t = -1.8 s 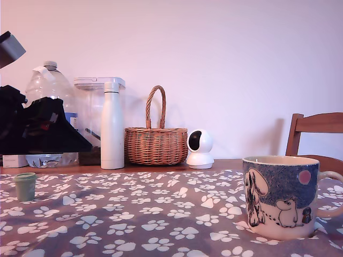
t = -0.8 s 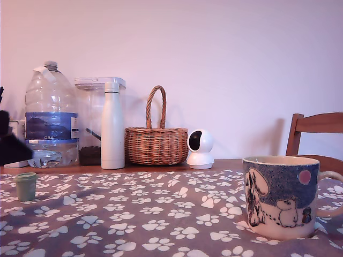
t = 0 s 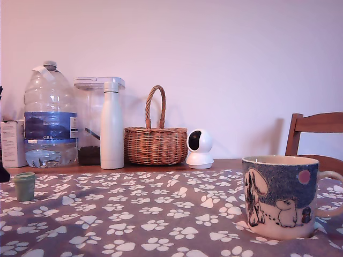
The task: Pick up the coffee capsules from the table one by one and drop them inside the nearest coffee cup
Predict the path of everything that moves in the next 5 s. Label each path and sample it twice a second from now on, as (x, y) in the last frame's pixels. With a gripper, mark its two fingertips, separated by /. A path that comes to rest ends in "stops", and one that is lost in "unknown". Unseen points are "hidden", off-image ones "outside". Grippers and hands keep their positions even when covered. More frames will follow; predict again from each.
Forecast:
green coffee capsule: (25, 187) (25, 187) (25, 187) (25, 187) (25, 187) (25, 187) (30, 184) (41, 177) (61, 139) (86, 118) (111, 107)
gripper: outside/(9, 173) outside/(8, 173) outside/(26, 190) (7, 190)/(39, 190) (10, 186)/(42, 186) (16, 186)/(36, 186) (20, 186)/(33, 186) (40, 180)/(52, 180) (59, 147)/(69, 145) (87, 118)/(95, 115) (112, 115)/(120, 111)

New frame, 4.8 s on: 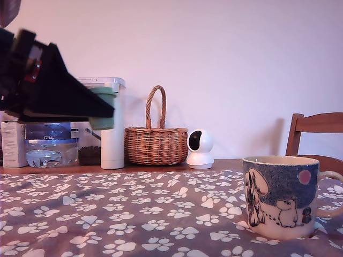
green coffee capsule: (102, 108) (124, 104) (122, 132) (150, 106) (194, 95) (242, 98) (273, 123) (281, 140) (282, 143) hidden hidden
gripper: (102, 114)/(110, 111) (125, 113)/(132, 108) (125, 135)/(132, 132) (145, 103)/(154, 98) (197, 91)/(208, 87) (240, 103)/(253, 100) (269, 131)/(283, 131) (278, 147)/(292, 149) (278, 149)/(291, 151) (270, 147)/(302, 151) (277, 146)/(303, 149)

